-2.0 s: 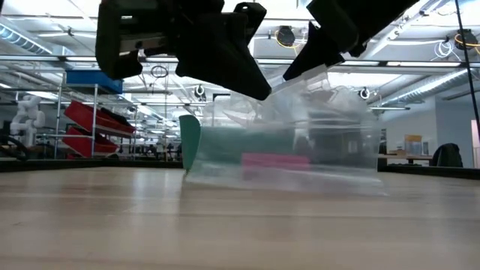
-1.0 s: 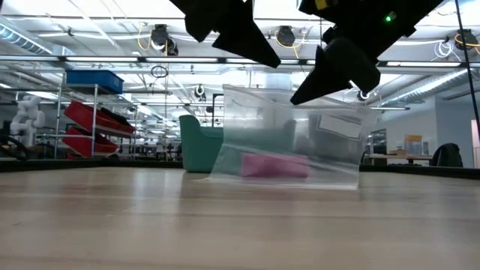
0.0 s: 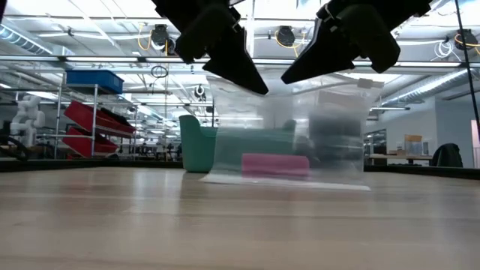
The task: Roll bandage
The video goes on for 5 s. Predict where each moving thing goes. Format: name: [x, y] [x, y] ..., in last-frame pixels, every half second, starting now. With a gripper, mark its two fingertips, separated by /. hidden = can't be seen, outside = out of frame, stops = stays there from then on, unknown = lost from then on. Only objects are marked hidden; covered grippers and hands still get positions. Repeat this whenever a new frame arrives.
clear plastic zipper bag: [291, 131] [293, 129] [270, 134] [225, 115] [207, 116] [224, 134] [226, 137] [226, 142] [227, 140] [228, 138] [233, 142]
robot's left gripper: [265, 86]/[266, 91] [262, 94]/[262, 94] [247, 100]/[247, 100] [196, 66]/[196, 66] [180, 100]/[180, 100] [209, 116]/[209, 116] [205, 123]/[205, 123] [206, 128]/[206, 128] [210, 111]/[210, 111] [210, 108]/[210, 108] [212, 124]/[212, 124]
robot's right gripper: [284, 79]/[284, 79] [286, 80]/[286, 80] [295, 63]/[294, 57] [276, 85]/[275, 80] [266, 107]/[264, 104] [247, 124]/[244, 113] [246, 117]/[245, 111] [246, 125]/[245, 115] [255, 149]/[255, 148] [254, 142]/[254, 139] [310, 131]/[308, 123]

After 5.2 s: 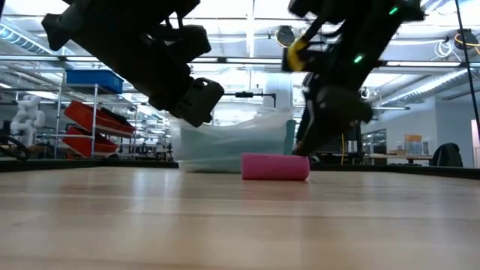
clear plastic zipper bag: [231, 143] [219, 146] [219, 150] [231, 155] [233, 156] [225, 158] [218, 156] [219, 158] [221, 160] [225, 155] [242, 121]
pink bandage roll: [275, 167] [273, 167] [285, 144] [279, 119] [274, 142] [275, 155] [276, 153] [279, 148] [282, 143] [287, 130] [295, 88]
robot's left gripper: [210, 118]/[210, 118] [202, 131]/[202, 131] [200, 134]/[200, 134] [217, 146]/[217, 146] [230, 150]/[230, 150] [243, 133]/[243, 133] [241, 145]/[241, 145] [255, 140]/[255, 140] [247, 158]/[247, 158] [273, 142]/[273, 142] [299, 79]/[299, 79]
robot's right gripper: [304, 152]/[301, 138] [283, 181]/[282, 172] [301, 171]/[302, 170] [287, 131]/[290, 136] [269, 154]/[274, 160] [270, 162]/[276, 168] [270, 160]/[276, 166] [270, 172]/[278, 180] [268, 161]/[279, 176] [291, 108]/[297, 127] [340, 60]/[334, 84]

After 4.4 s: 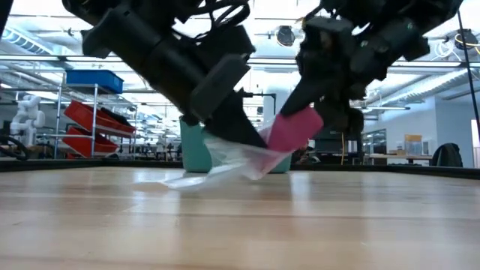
clear plastic zipper bag: [222, 161] [239, 128] [255, 95] [275, 79] [297, 88] [320, 97] [306, 75] [298, 74] [319, 81] [300, 86] [287, 92]
pink bandage roll: [285, 139] [294, 96] [302, 54] [309, 31] [313, 36] [317, 41] [307, 36] [301, 65] [319, 76] [297, 96] [282, 111]
robot's left gripper: [264, 150]/[264, 150] [301, 91]/[301, 91] [294, 38]/[294, 38] outside outside [251, 40]/[251, 10] outside outside outside outside outside/[286, 4]
robot's right gripper: [284, 119]/[291, 136] [328, 76]/[327, 99] [375, 43]/[362, 60] [349, 44]/[344, 51] [339, 28]/[339, 28] [349, 4]/[349, 4] [326, 16]/[326, 17] outside outside [330, 5]/[329, 5] [325, 14]/[324, 15]

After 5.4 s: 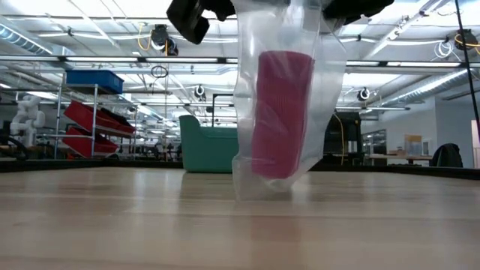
clear plastic zipper bag: [287, 93] [294, 97] [291, 90] [283, 76] [279, 69] [279, 70] [281, 79] [294, 73] [319, 57] [336, 53] [348, 54]
pink bandage roll: [282, 114] [295, 123] [295, 111] [295, 101] [296, 98] [296, 100] [302, 100] [322, 88] [352, 70] [369, 64] [379, 62]
robot's left gripper: outside outside/[297, 20] [297, 12]/[297, 12] [281, 23]/[281, 24] [270, 31]/[270, 31] [268, 37]/[268, 37] [273, 37]/[273, 37] [246, 15]/[251, 17] outside [216, 19]/[219, 15] [236, 33]/[238, 26]
robot's right gripper: [324, 15]/[324, 16] [324, 10]/[323, 10] [318, 27]/[311, 36] [334, 30]/[336, 40] [318, 3]/[319, 15] [297, 2]/[304, 9] [283, 17]/[289, 21] [314, 11]/[314, 11] outside outside outside

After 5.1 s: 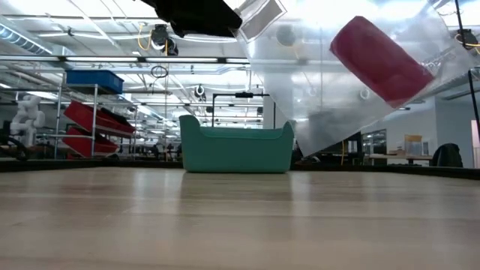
clear plastic zipper bag: [351, 54] [353, 57] [311, 99] [315, 103] [319, 106] [312, 111] [311, 112] [312, 109] stops
pink bandage roll: [381, 62] [376, 70] [301, 152] [313, 151] [325, 151] [325, 150] [322, 150] [319, 152] [316, 153] stops
robot's left gripper: [238, 33]/[240, 25] [239, 29]/[239, 29] [218, 50]/[218, 50] [226, 47]/[226, 47] [228, 59]/[228, 59] [228, 60]/[228, 60] [228, 62]/[228, 62] [228, 61]/[228, 61] [222, 51]/[222, 51] stops
robot's right gripper: outside outside outside outside [229, 30]/[227, 37] [226, 46]/[225, 48] [231, 54]/[231, 54] [244, 50]/[244, 50] [252, 39]/[252, 39] [229, 36]/[226, 42] [219, 38]/[218, 41]

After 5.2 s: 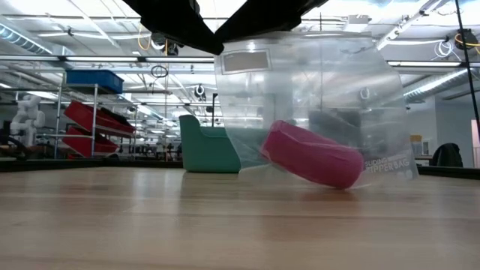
clear plastic zipper bag: [313, 109] [298, 107] [270, 103] [256, 103] [260, 98] [264, 92] [263, 82] [256, 85] [250, 94] [250, 98] [249, 103]
pink bandage roll: [313, 154] [293, 150] [258, 143] [240, 141] [245, 136] [250, 131] [260, 115] [254, 110] [244, 115] [241, 120] [239, 126]
robot's left gripper: [223, 49]/[223, 49] [220, 38]/[220, 38] [206, 14]/[206, 14] [205, 13]/[205, 13] [203, 6]/[203, 6] [202, 8]/[202, 8] [211, 28]/[211, 28] [220, 42]/[220, 42] [214, 60]/[214, 60] [216, 77]/[216, 77] [213, 59]/[213, 59]
robot's right gripper: [219, 40]/[219, 41] [232, 36]/[232, 37] [257, 30]/[257, 31] [281, 45]/[281, 45] [318, 32]/[318, 33] [337, 37]/[336, 37] [306, 38]/[306, 38] [281, 23]/[281, 23] [267, 63]/[268, 63] [270, 72]/[270, 72] [275, 67]/[275, 67]

